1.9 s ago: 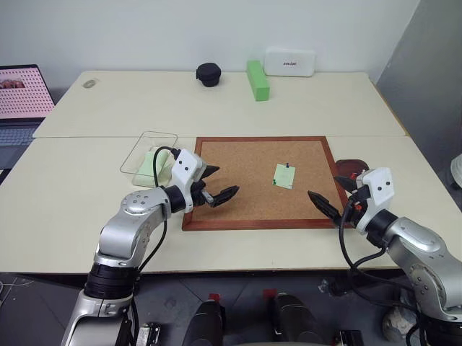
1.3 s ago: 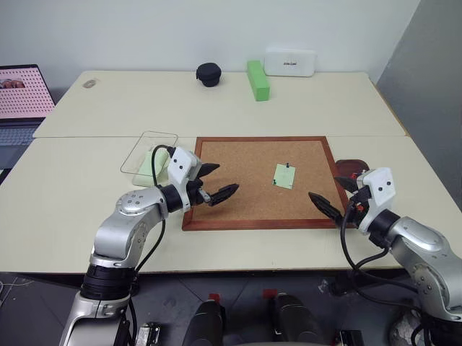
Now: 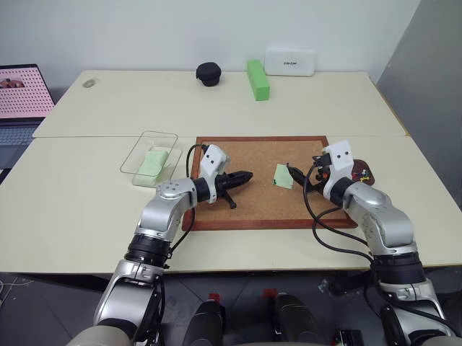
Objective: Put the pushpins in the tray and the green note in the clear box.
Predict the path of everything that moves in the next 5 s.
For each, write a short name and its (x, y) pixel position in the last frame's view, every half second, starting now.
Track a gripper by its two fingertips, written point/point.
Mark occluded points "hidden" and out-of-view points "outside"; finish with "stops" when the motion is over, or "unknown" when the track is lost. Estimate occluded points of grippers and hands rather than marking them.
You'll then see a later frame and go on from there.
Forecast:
left gripper: (252, 173)/(253, 175) (256, 184)/(256, 186) (256, 189)/(256, 191) stops
right gripper: (312, 157)/(287, 166) (300, 156)/(277, 165) (292, 157)/(273, 165) (288, 159)/(277, 163) (287, 158)/(282, 160) (296, 148)/(293, 150) (331, 143)/(327, 145) (343, 152)/(338, 154) (355, 161)/(349, 163) (369, 147)/(342, 166) (373, 143)/(340, 167)

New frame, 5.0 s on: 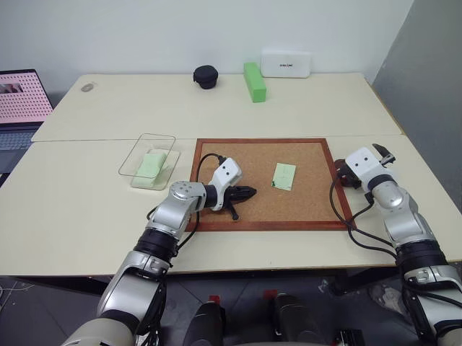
right gripper: (373, 143)/(340, 167) (369, 140)/(339, 165) (361, 135)/(335, 162) (352, 148)/(324, 158) (302, 172)/(281, 188) (295, 179)/(277, 194) (286, 182)/(282, 186) (287, 182)/(285, 185) (290, 166)/(289, 168) (344, 154)/(339, 156) (354, 155)/(340, 161)

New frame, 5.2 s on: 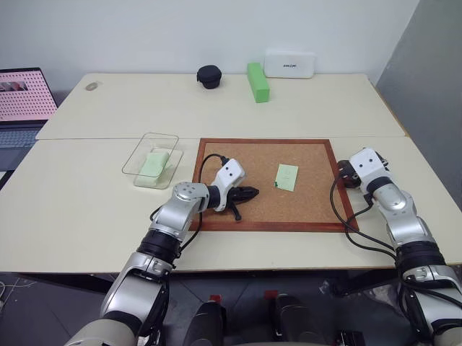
green paper note: (286, 177) (286, 177) (286, 177) (285, 177) (285, 176) (284, 170) (285, 166) (289, 178) (282, 163) (276, 163) (275, 162)
left gripper: (259, 190)/(259, 192) (258, 190)/(258, 192) (258, 190)/(258, 192) (258, 190)/(258, 192) (257, 190)/(257, 192) (257, 190)/(257, 192) (258, 186)/(259, 188) (261, 173)/(263, 174) (267, 162)/(271, 160) (274, 158)/(278, 155) (275, 157)/(276, 155)
right gripper: (358, 156)/(340, 163) (347, 151)/(323, 168) (282, 174)/(263, 192) (274, 173)/(261, 186) (269, 177)/(265, 181) (269, 174)/(268, 176) (277, 161)/(276, 164) (285, 154)/(284, 156) (285, 139)/(284, 141) (278, 135)/(276, 137) (277, 135)/(276, 137)

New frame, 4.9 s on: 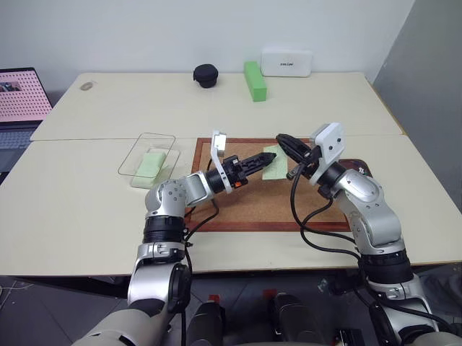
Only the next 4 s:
green paper note: (275, 162) (276, 162) (271, 161) (286, 176) (298, 186) (298, 187) (261, 162) (208, 125) hidden
left gripper: (275, 156)/(276, 155) (273, 157)/(274, 156) (266, 157)/(267, 156) (285, 169)/(286, 171) (300, 179)/(301, 181) (300, 181)/(300, 183) (261, 156)/(263, 157) (175, 120)/(178, 120) (132, 120)/(135, 120)
right gripper: (277, 135)/(276, 137) (279, 136)/(277, 138) (281, 130)/(279, 133) (342, 142)/(339, 143) (363, 160)/(360, 161) (372, 158)/(357, 161) (345, 149)/(319, 160) (286, 142)/(266, 157) (265, 146)/(249, 165)

